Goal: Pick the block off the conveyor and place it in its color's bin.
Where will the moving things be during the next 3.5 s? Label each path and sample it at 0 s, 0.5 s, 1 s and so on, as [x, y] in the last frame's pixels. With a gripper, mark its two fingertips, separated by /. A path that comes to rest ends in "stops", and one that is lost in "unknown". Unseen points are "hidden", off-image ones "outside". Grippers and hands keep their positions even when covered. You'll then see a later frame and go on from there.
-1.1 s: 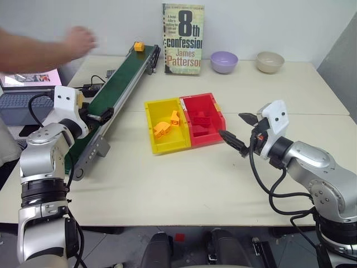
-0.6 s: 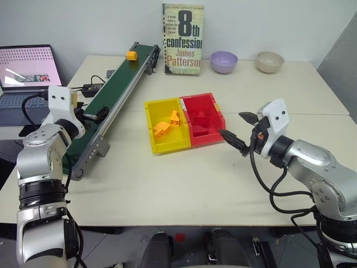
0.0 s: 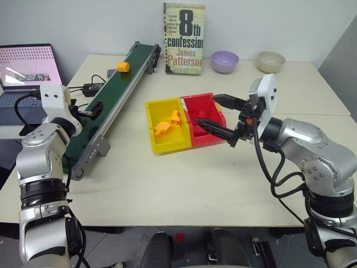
yellow-orange toy block: [123, 67] [114, 78] [104, 92] [92, 107] [88, 113] [102, 113] [156, 117] [171, 136]
left gripper: [76, 100]/[102, 103] [77, 102]/[102, 104] [80, 104]/[104, 107] [81, 108]/[104, 111] [83, 108]/[100, 110] [102, 105]/[112, 107] [161, 100]/[170, 108] [171, 107]/[182, 119]
right gripper: [211, 97]/[196, 121] [210, 98]/[195, 122] [206, 102]/[192, 128] [206, 104]/[193, 132] [208, 104]/[194, 131] [213, 107]/[198, 132] [225, 117]/[207, 140] [229, 119]/[211, 141]

